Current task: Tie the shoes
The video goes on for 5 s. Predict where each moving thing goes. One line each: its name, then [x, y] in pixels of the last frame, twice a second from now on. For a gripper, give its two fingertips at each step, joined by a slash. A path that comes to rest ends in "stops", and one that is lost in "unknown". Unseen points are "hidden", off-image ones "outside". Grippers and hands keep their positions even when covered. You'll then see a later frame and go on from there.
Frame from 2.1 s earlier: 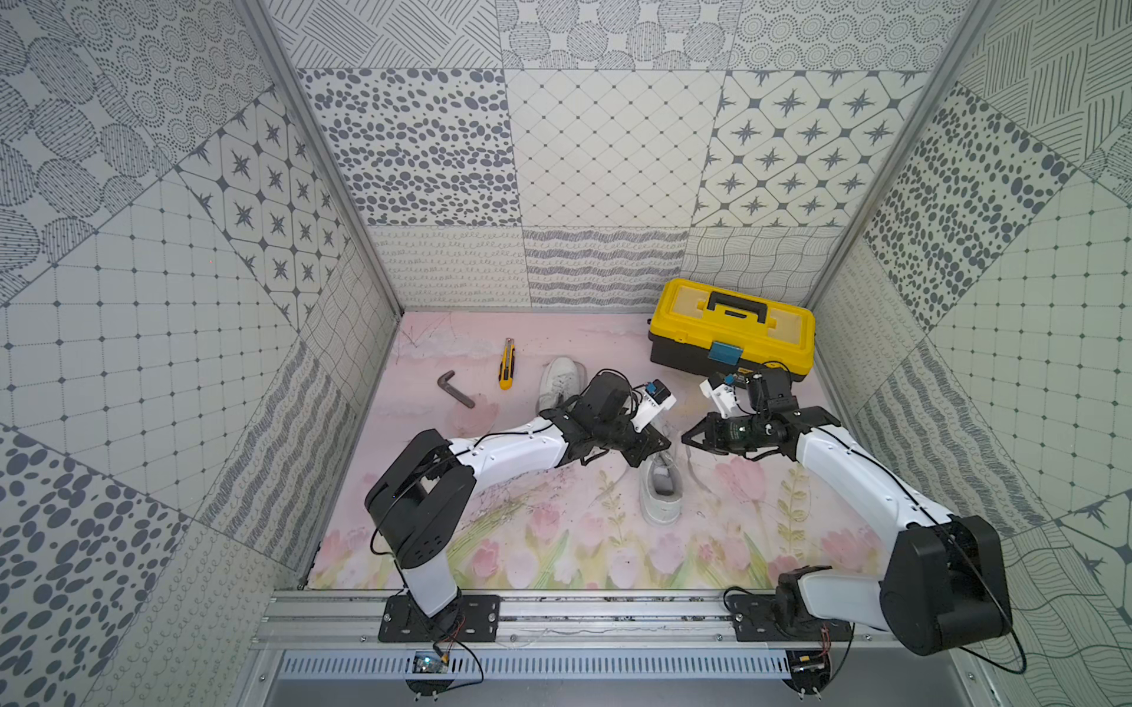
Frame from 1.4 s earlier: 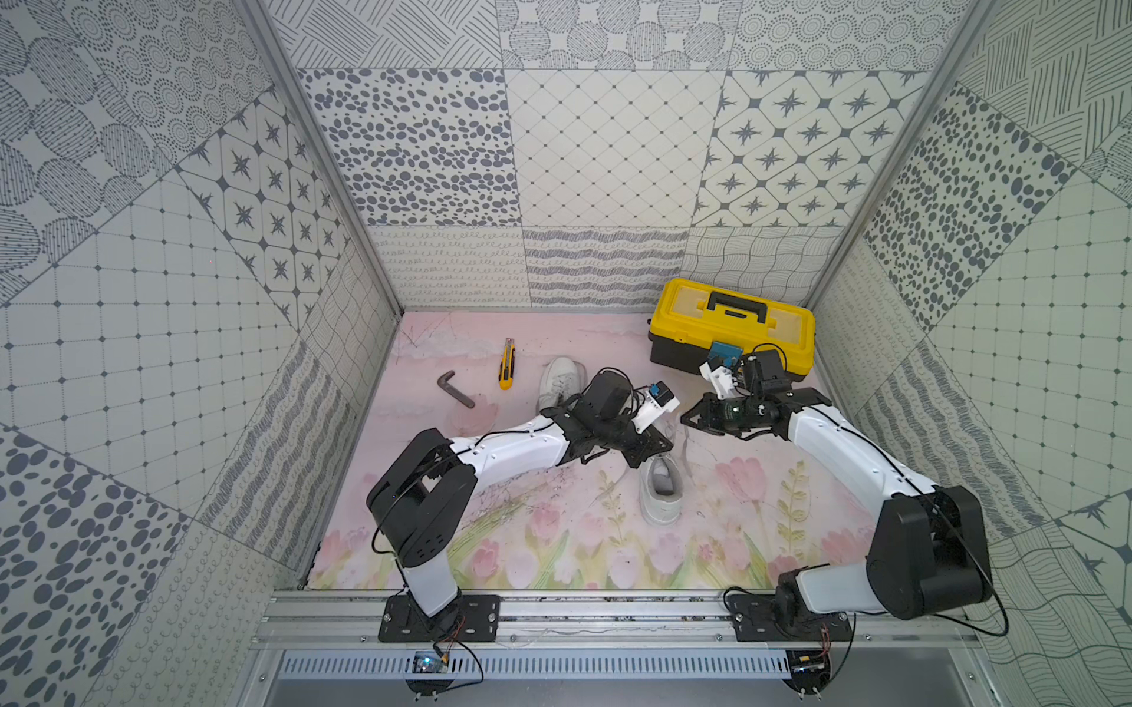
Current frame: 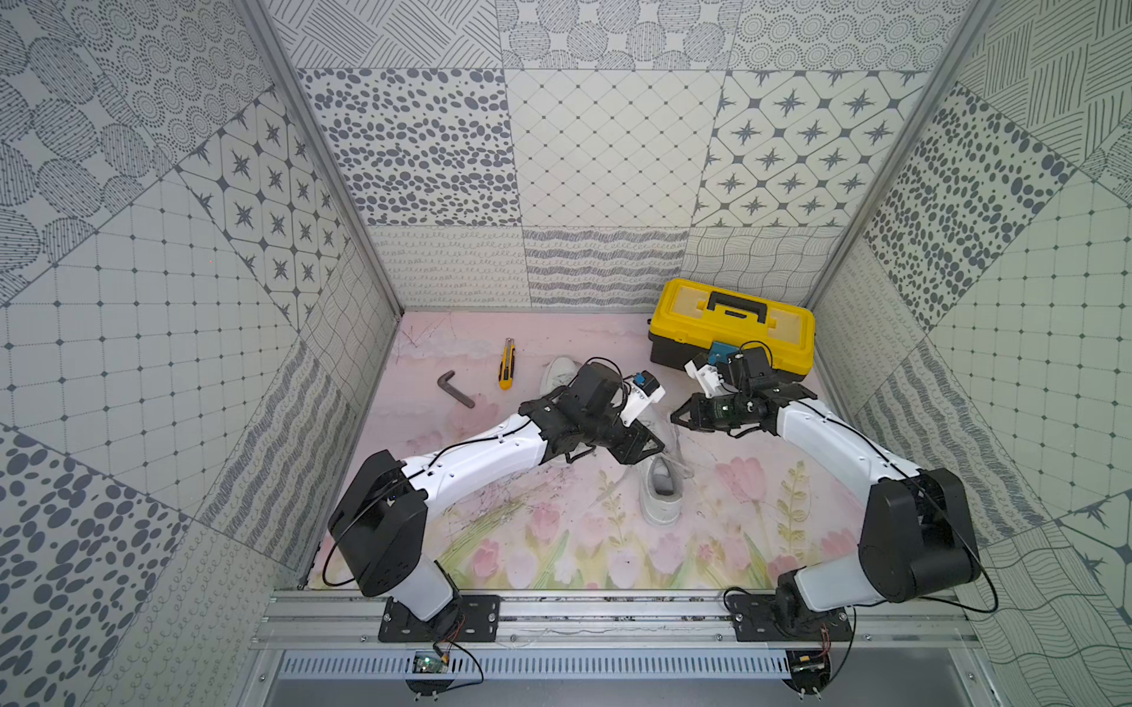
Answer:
robot's right gripper: [670, 419]/[671, 419] [667, 423]/[668, 423] [669, 425]/[670, 425] [669, 432]/[669, 432] [667, 445]/[667, 445] [662, 447]/[663, 447] [657, 451]/[658, 451] stops

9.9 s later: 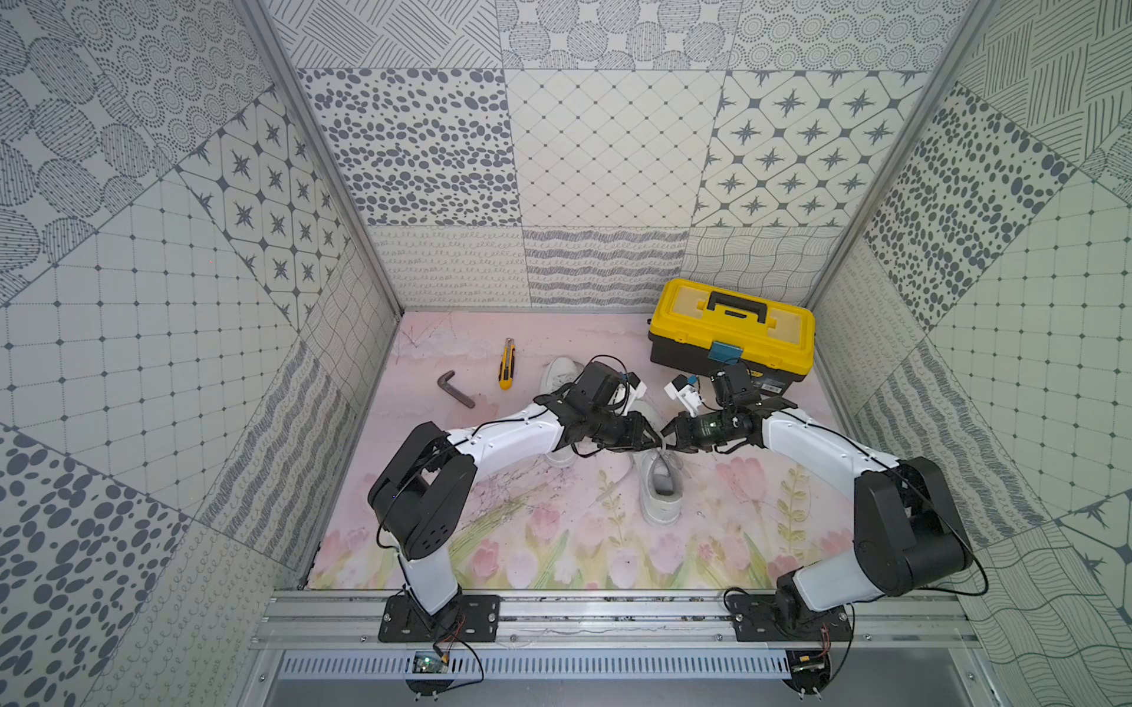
robot's left gripper: [652, 445]/[662, 444] [658, 444]/[658, 444] [657, 443]/[658, 443] [654, 443]/[655, 443] [649, 443]/[650, 443] [648, 443]/[649, 443] [640, 440]/[641, 440] [627, 438]/[627, 438] [612, 438]/[612, 438] [599, 438]/[599, 438] [598, 437]/[598, 437]
robot's right gripper: [651, 444]/[652, 444] [655, 442]/[655, 442] [681, 445]/[694, 450] [683, 455]/[698, 461] [671, 462]/[686, 467] [675, 467]/[676, 467] [685, 441]/[686, 441] [701, 432]/[701, 432] [715, 430]/[715, 430] [727, 443]/[728, 443] [730, 443]/[731, 443]

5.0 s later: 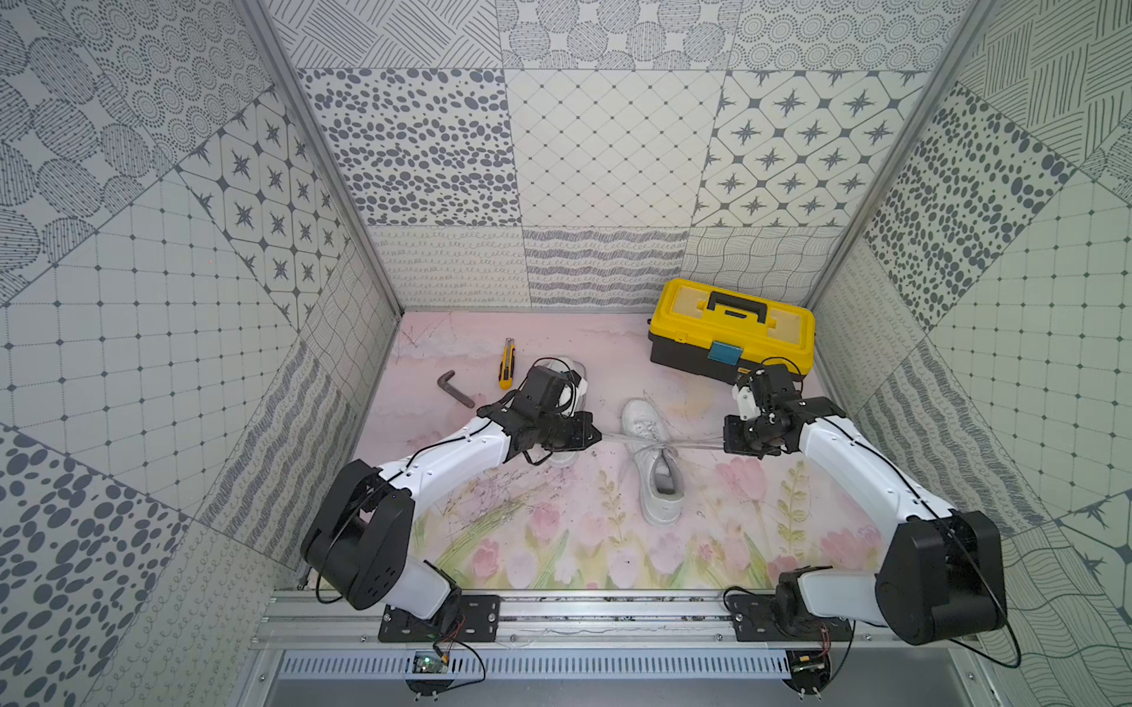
white sneaker: [653, 460] [653, 460] [653, 460] [665, 456] [680, 452] [696, 448] stops
robot's left gripper: [598, 437]/[598, 437] [597, 437]/[597, 437] [576, 418]/[597, 419] [527, 418]/[555, 417] [514, 433]/[541, 432] [513, 434]/[541, 433] [512, 433]/[541, 432] [512, 443]/[541, 440] [511, 443]/[540, 440] [513, 447]/[542, 443] [531, 433]/[558, 430]
robot's right gripper: [730, 443]/[731, 443] [724, 443]/[725, 443] [690, 427]/[717, 429] [654, 460]/[677, 454] [702, 435]/[705, 435] [702, 444]/[724, 442] [658, 400]/[687, 395] [593, 380]/[615, 379] [576, 375]/[589, 374] [583, 383]/[586, 382] [613, 386]/[614, 386]

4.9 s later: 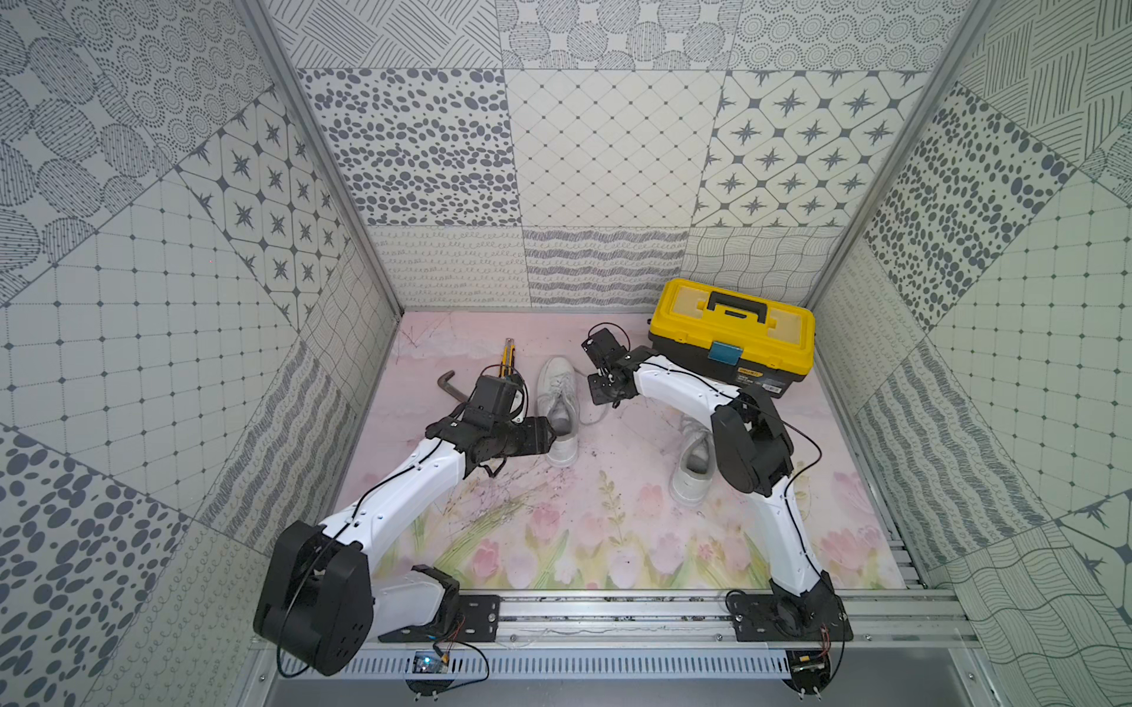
white sneaker: [559, 408] [560, 410] [568, 414] [578, 423] [584, 433] stops
robot's left gripper: [527, 439]/[554, 436] [546, 425]/[559, 424] [556, 429]/[557, 429] [571, 448]/[572, 448] [528, 439]/[553, 436] [481, 443]/[504, 439] [473, 450]/[485, 447] [488, 410]/[489, 410] [540, 378]/[541, 378] [552, 376]/[552, 376] [539, 378]/[560, 377]
robot's right gripper: [607, 390]/[607, 390] [640, 402]/[640, 402] [661, 409]/[662, 409] [671, 418]/[673, 418] [656, 415]/[688, 409] [663, 411]/[700, 405] [667, 414]/[704, 409] [656, 407]/[688, 400] [575, 410]/[596, 387] [544, 400]/[548, 395] [589, 370]/[589, 369]

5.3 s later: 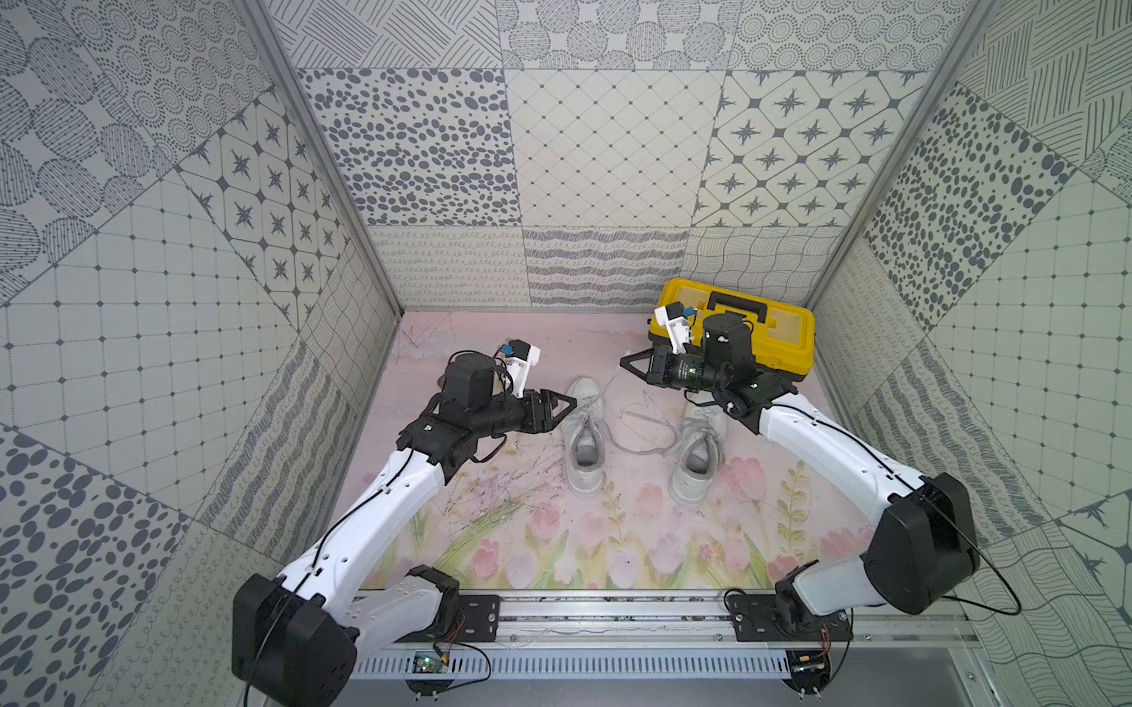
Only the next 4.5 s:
robot's left gripper: [556, 401]/[575, 402] [592, 398]/[607, 404] [612, 387]/[624, 394] [614, 389]/[624, 395] [612, 394]/[612, 394] [599, 387]/[599, 387] [598, 385]/[601, 384] [599, 384]/[601, 383] [598, 382]/[603, 381] [607, 386]/[612, 386]
robot's right gripper: [620, 363]/[620, 363] [629, 364]/[629, 364] [631, 362]/[631, 362] [635, 361]/[635, 361] [636, 366]/[636, 366] [645, 382]/[663, 383] [645, 419]/[668, 414] [650, 423]/[667, 418] [655, 398]/[655, 397] [634, 353]/[634, 353]

